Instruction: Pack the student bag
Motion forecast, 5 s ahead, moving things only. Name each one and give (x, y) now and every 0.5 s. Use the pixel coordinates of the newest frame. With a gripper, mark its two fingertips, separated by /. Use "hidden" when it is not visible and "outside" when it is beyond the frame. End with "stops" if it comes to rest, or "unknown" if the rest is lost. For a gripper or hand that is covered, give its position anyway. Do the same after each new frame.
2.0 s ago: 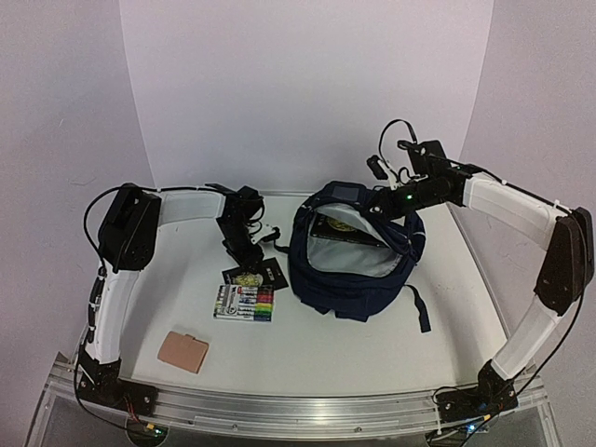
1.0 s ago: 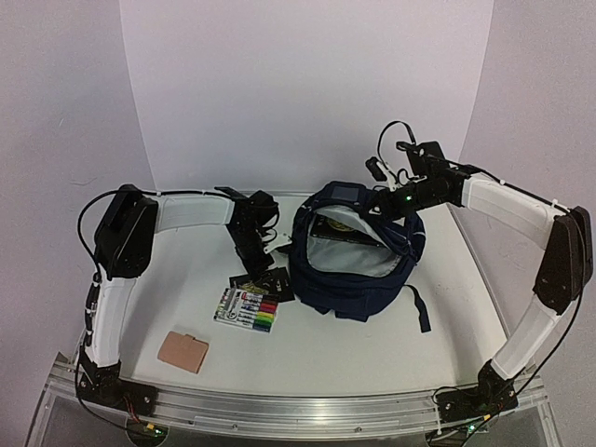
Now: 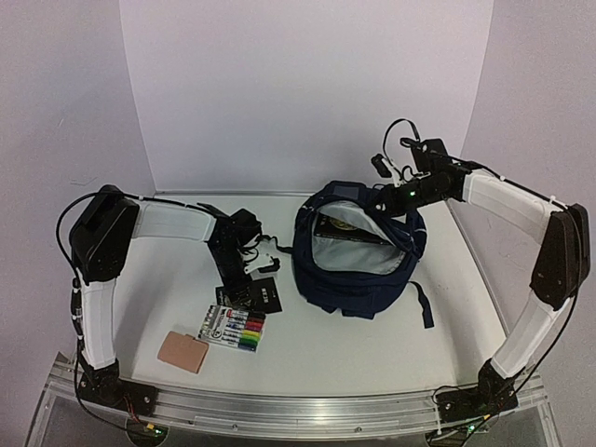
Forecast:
navy backpack: (359, 250) (359, 250) (359, 250) (356, 248) (346, 239) (340, 239) (340, 242) (341, 246) (360, 251) (367, 251) (367, 251)
small black book with gold emblem: (249, 297) (248, 294) (249, 294) (250, 251) (285, 213) (310, 215) (312, 221) (314, 226) hidden hidden hidden
large black book with gold emblem: (349, 228) (349, 228) (349, 228) (349, 225) (343, 217) (344, 221) (338, 225) (332, 229) hidden hidden hidden
robot's left gripper: (238, 284)/(250, 310) (240, 286)/(249, 302) (248, 293)/(248, 294) (248, 249)/(249, 249) (276, 206)/(277, 206) (300, 211)/(302, 208) (296, 226)/(306, 211) (261, 215)/(281, 196) (249, 218)/(274, 214) (295, 223)/(305, 235) (304, 214)/(314, 229)
robot's right gripper: (369, 210)/(369, 210) (369, 209)/(369, 209) (369, 209)/(369, 209) (361, 195)/(361, 195) (338, 176)/(338, 176) (325, 176)/(325, 176) (324, 176)/(324, 176) (323, 213)/(323, 213) (372, 248)/(372, 248) (382, 257)/(382, 257) (381, 257)/(381, 257)

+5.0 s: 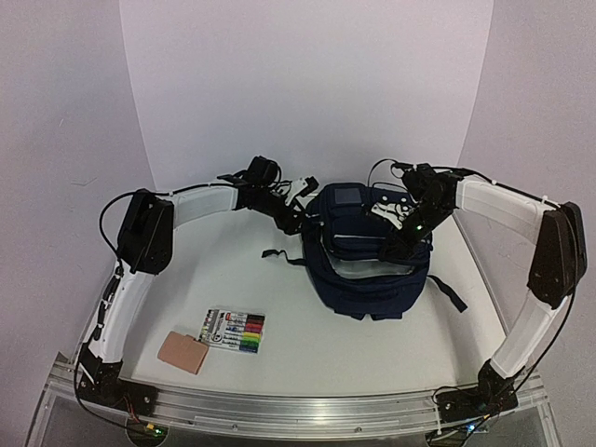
navy backpack: (367, 251) (367, 251) (367, 251) (367, 251) (367, 251) (366, 251) (365, 253) (364, 254) (361, 251) (357, 251) (342, 245)
robot's left gripper: (304, 214)/(314, 229) (312, 224)/(316, 232) (313, 232)/(313, 232) (306, 221)/(311, 229) (315, 226)/(319, 234) (315, 235)/(316, 235) (310, 249)/(310, 250) (318, 269)/(318, 270) (307, 252)/(307, 253) (314, 280)/(314, 280) (313, 264)/(314, 265)
robot's right gripper: (381, 257)/(381, 257) (379, 260)/(379, 260) (377, 264)/(377, 264) (377, 267)/(377, 267) (377, 269)/(377, 269) (378, 270)/(378, 270) (372, 273)/(372, 273) (368, 271)/(369, 271) (391, 263)/(403, 248) (382, 279)/(388, 274) (350, 258)/(363, 251)

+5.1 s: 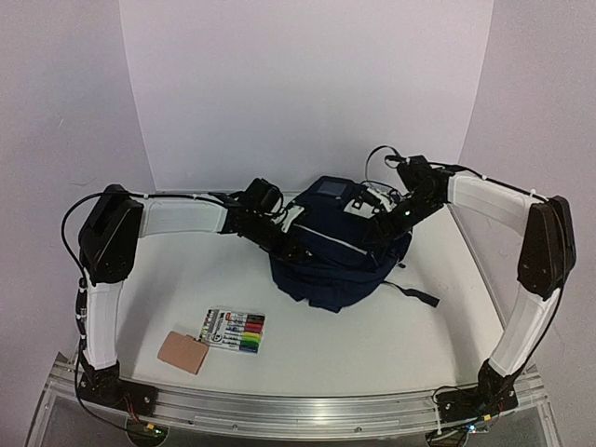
navy backpack: (340, 244) (336, 240) (328, 243) (323, 241) stops
robot's left gripper: (304, 258)/(305, 258) (300, 258)/(300, 258) (313, 270)/(314, 271) (332, 271)/(332, 272) (356, 270)/(365, 275) (292, 225)/(309, 227) (284, 226)/(302, 228) (282, 222)/(300, 223) (277, 226)/(296, 229) (286, 235)/(302, 246) (290, 250)/(297, 267)
robot's right gripper: (359, 245)/(372, 239) (368, 266)/(376, 266) (346, 267)/(351, 269) (344, 259)/(350, 261) (359, 234)/(371, 234) (338, 259)/(352, 257) (325, 256)/(343, 259) (325, 264)/(342, 266) (330, 270)/(338, 271) (334, 272)/(335, 272) (339, 268)/(339, 268)

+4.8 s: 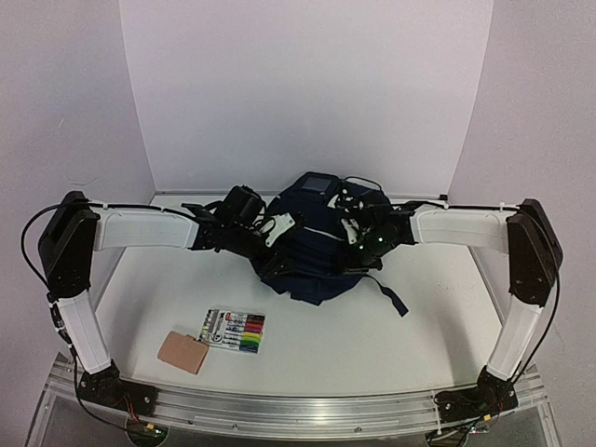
robot's left gripper: (284, 253)/(294, 269) (292, 250)/(297, 268) (291, 250)/(297, 268) (294, 249)/(298, 267) (303, 259)/(304, 265) (301, 259)/(301, 260) (290, 260)/(290, 261) (286, 262)/(286, 263) (279, 257)/(280, 272) (264, 214)/(288, 238) (262, 228)/(286, 246)
robot's right gripper: (338, 271)/(338, 271) (328, 264)/(340, 264) (324, 274)/(340, 276) (332, 281)/(335, 281) (343, 277)/(343, 277) (353, 270)/(353, 270) (365, 265)/(365, 265) (381, 236)/(381, 236) (378, 232)/(381, 231) (376, 204)/(395, 196) (356, 250)/(364, 239)

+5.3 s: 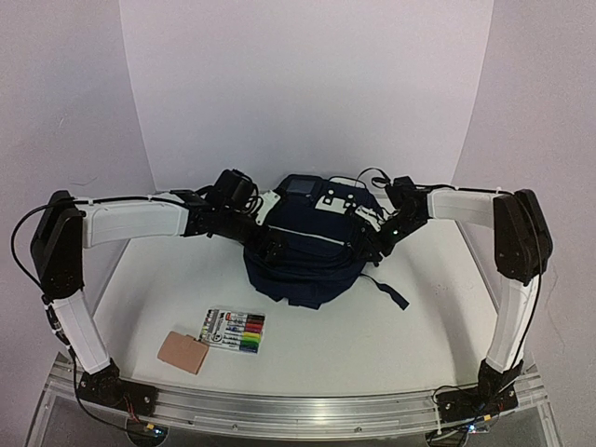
robot's left gripper: (265, 232)/(287, 249) (273, 247)/(289, 270) (277, 250)/(291, 274) (280, 252)/(291, 271) (295, 257)/(296, 259) (302, 259)/(302, 260) (296, 257)/(303, 262) (288, 245)/(304, 255) (320, 251)/(336, 258) (322, 257)/(341, 261) (322, 260)/(342, 263)
robot's right gripper: (354, 259)/(361, 250) (361, 242)/(361, 242) (361, 253)/(366, 245) (357, 258)/(360, 252) (361, 253)/(361, 253) (355, 264)/(355, 264) (335, 267)/(337, 267) (342, 221)/(355, 221) (349, 235)/(364, 236) (346, 247)/(362, 251) (345, 246)/(363, 253)

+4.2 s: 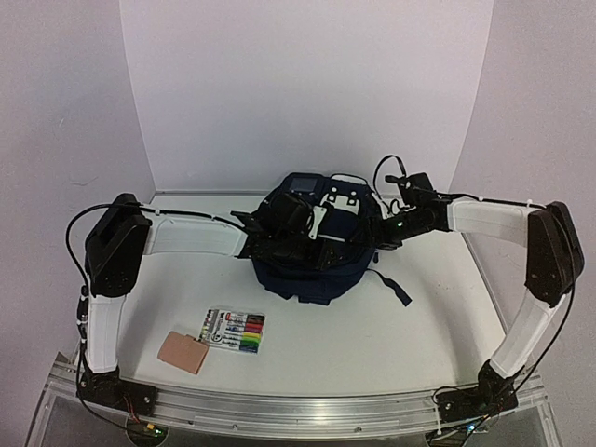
robot's left gripper: (322, 254)/(338, 259) (322, 262)/(341, 266) (327, 260)/(344, 264) (337, 261)/(342, 262) (334, 257)/(343, 261) (323, 256)/(334, 261) (307, 252)/(317, 254) (306, 254)/(317, 258) (314, 253)/(326, 260) (320, 254)/(327, 258) (325, 254)/(326, 254)
robot's right gripper: (347, 242)/(362, 244) (346, 246)/(363, 252) (342, 246)/(359, 255) (342, 245)/(355, 254) (341, 243)/(353, 253) (339, 246)/(353, 257) (343, 254)/(353, 260) (344, 252)/(344, 252) (343, 248)/(343, 248) stops

